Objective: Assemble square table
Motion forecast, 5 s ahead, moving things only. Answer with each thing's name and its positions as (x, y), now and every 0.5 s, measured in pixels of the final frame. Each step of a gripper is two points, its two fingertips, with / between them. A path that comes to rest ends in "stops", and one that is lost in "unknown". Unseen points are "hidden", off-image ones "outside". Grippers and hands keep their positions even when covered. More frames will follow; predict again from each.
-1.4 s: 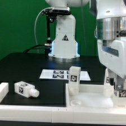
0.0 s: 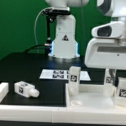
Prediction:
gripper: (117, 86)/outside (118, 86)/outside (119, 86)/(125, 90) (113, 86)/outside (109, 87)/outside (111, 89)/outside (117, 89)/outside (119, 88)/outside (123, 88)/outside (117, 86)/outside (113, 87)/outside

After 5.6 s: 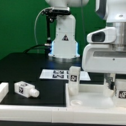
white table leg: (122, 94) (121, 95) (122, 95) (122, 95) (121, 95) (121, 95) (121, 95) (122, 95) (120, 95) stops
gripper: (114, 89)/outside (117, 89)/outside (120, 89)/(125, 93) (121, 89)/(125, 93) (112, 89)/outside (113, 90)/outside (111, 91)/outside (116, 91)/outside (117, 89)/(125, 92) (119, 89)/(123, 92) (120, 89)/(119, 93)

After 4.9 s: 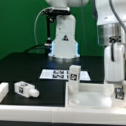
gripper: (120, 89)/(119, 93) (120, 87)/(119, 94) (116, 72)/(116, 78) (115, 72)/(116, 79) (91, 65)/(97, 69) (83, 66)/(84, 71) (72, 71)/(60, 76) (52, 72)/(39, 79) (44, 79)/(29, 87) (34, 86)/(19, 93) (36, 90)/(21, 97)

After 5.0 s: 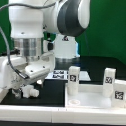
white table leg: (25, 90) (25, 90) (25, 90) (29, 86) (39, 76) (38, 74) (27, 68) (26, 71) (31, 74) (36, 76) (39, 78)
gripper: (36, 90)/(21, 97) (38, 87)/(23, 94) (34, 87)/(19, 94) (33, 90)/(22, 95) (44, 76)/(41, 80) (41, 75)/(43, 79) (29, 70)/(35, 72) (24, 71)/(31, 73) (30, 74)/(37, 76) (37, 78)/(44, 79) (34, 78)/(41, 79)

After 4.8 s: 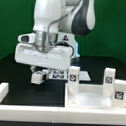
white table leg: (39, 78) (38, 79) (38, 80) (38, 80) (38, 80) (38, 80) (38, 80) (37, 80) (36, 69) (32, 71) (49, 64)
gripper: (36, 78)/(44, 79) (35, 79)/(43, 80) (35, 79)/(44, 80) (30, 72)/(47, 73) (30, 73)/(47, 76) (26, 75)/(42, 77) (27, 78)/(43, 79) (30, 78)/(38, 79) (30, 69)/(38, 70) (26, 66)/(34, 66) (44, 55)/(54, 54)

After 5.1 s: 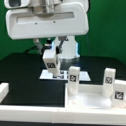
white table leg: (52, 62) (56, 67) (54, 67) (70, 75) (75, 78) (75, 82) (75, 87) (74, 89) stops
gripper: (44, 54)/(55, 54) (51, 55)/(62, 56) (50, 55)/(62, 56) (70, 65)/(81, 65) (68, 65)/(80, 66) (70, 72)/(81, 73) (71, 74)/(82, 75) (70, 78)/(81, 79) (65, 77)/(88, 79) (68, 80)/(93, 80) (62, 81)/(83, 81)

